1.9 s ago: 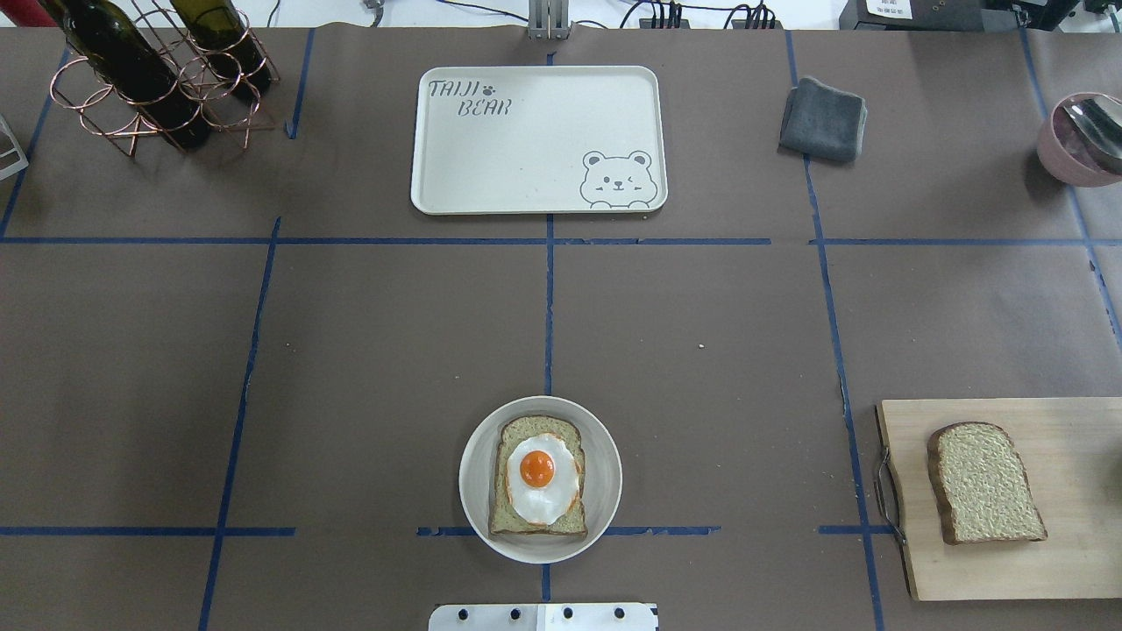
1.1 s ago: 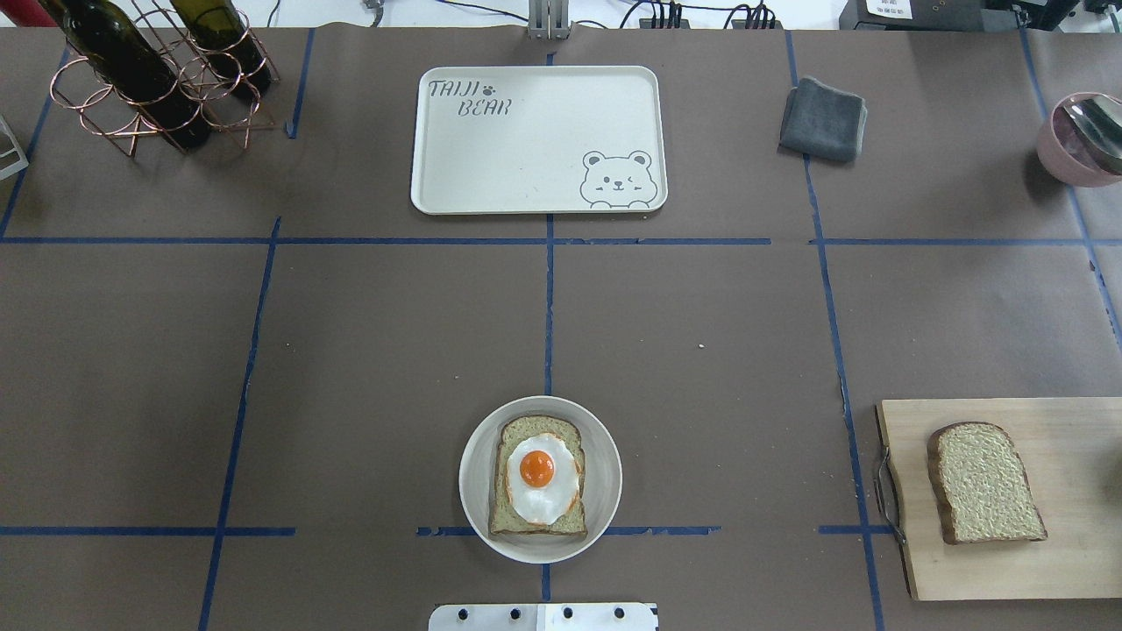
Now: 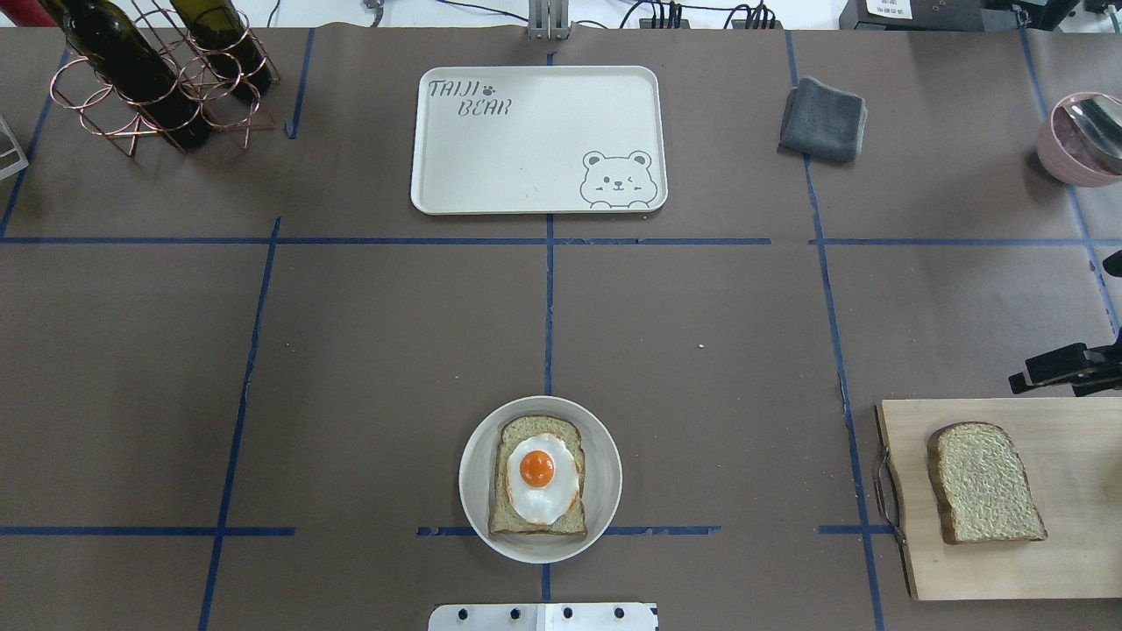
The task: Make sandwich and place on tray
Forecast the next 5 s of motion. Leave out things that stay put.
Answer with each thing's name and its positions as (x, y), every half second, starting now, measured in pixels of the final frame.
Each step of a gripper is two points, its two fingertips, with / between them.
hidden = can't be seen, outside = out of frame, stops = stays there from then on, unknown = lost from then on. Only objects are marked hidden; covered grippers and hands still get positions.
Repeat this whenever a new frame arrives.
plain bread slice: (985, 482) (985, 482) (985, 482) (985, 482) (983, 483) (958, 474) (874, 440) (753, 410) (576, 428) (541, 467) (527, 475)
robot's right gripper: (1014, 387)/(1071, 389) (1008, 424)/(1054, 430) (1005, 457)/(1045, 460) (999, 475)/(1032, 478) (1006, 482)/(1021, 483) (1015, 483)/(1018, 484) (964, 462)/(966, 463) (792, 410)/(794, 411) (621, 431)/(623, 432) (580, 476)/(582, 477) (569, 478)/(573, 479)

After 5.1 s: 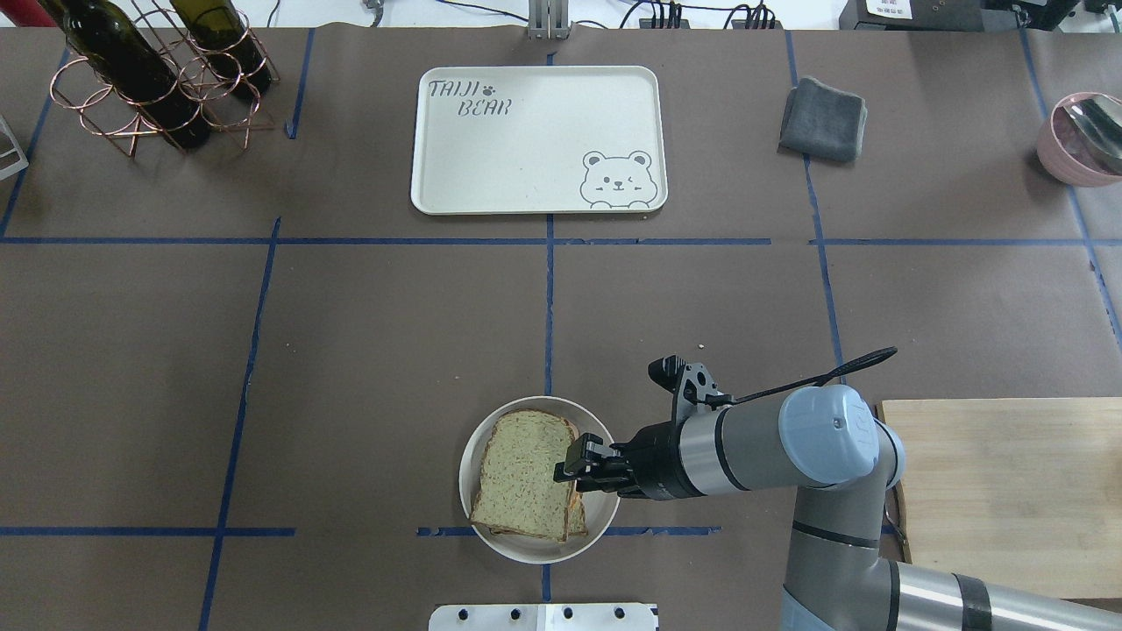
plain bread slice: (524, 475) (524, 475) (524, 475) (524, 475) (524, 475) (524, 475) (526, 474) (532, 472) (562, 435) (569, 323) (548, 215)
round white plate: (540, 478) (540, 478) (540, 478) (540, 478) (540, 478) (540, 478) (542, 478) (547, 478) (577, 442) (588, 330) (565, 223)
bread slice with fried egg: (538, 477) (538, 477) (538, 477) (538, 477) (538, 477) (538, 477) (540, 477) (546, 476) (575, 440) (586, 330) (563, 223)
robot's left gripper: outside (80, 264)/(122, 282) (255, 389)/(307, 382) (390, 464)/(446, 448) (437, 469)/(463, 462) (450, 480)/(473, 474) (458, 492)/(481, 487) (473, 493)/(483, 491) (507, 480)/(510, 479) (517, 366)/(520, 364) (499, 269)/(501, 267)
robot's right gripper: (564, 474)/(573, 478) (562, 430)/(612, 456) (692, 329)/(737, 364) (818, 267)/(863, 302) (833, 267)/(878, 301) (835, 268)/(880, 302) (837, 269)/(881, 303) (840, 272)/(885, 305) (843, 274)/(887, 307) (859, 287)/(904, 318) (887, 306)/(930, 336)

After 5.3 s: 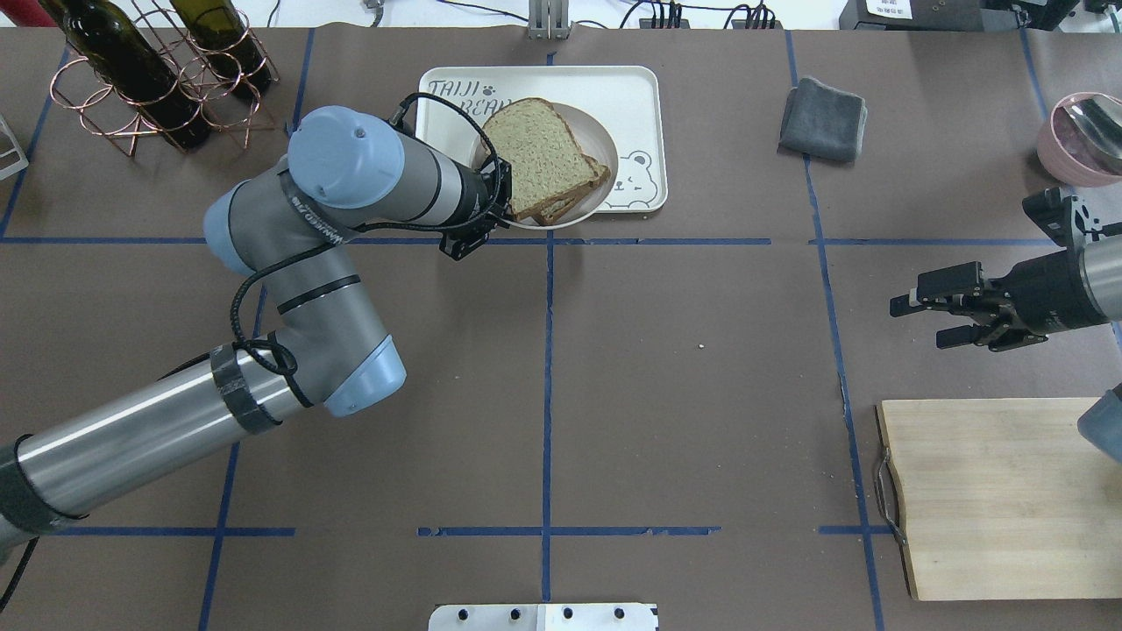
plain bread slice: (536, 156) (536, 121) (532, 113) stops
round white plate: (552, 165) (543, 129) (538, 120) stops
bread slice with fried egg: (550, 165) (542, 129) (537, 120) stops
robot's left gripper: (505, 219)/(507, 217) (506, 180)/(507, 177) (506, 170)/(507, 168) (504, 167)/(505, 164) (494, 164)/(501, 154) (434, 199)/(446, 189) (270, 223)/(287, 219) (34, 193)/(53, 198) outside outside outside
robot's right gripper: (891, 310)/(934, 339) (887, 306)/(930, 335) (886, 303)/(928, 333) (886, 303)/(928, 333) (885, 303)/(927, 332) (903, 290)/(945, 321) (975, 261)/(1022, 284) (1102, 246)/outside outside outside outside

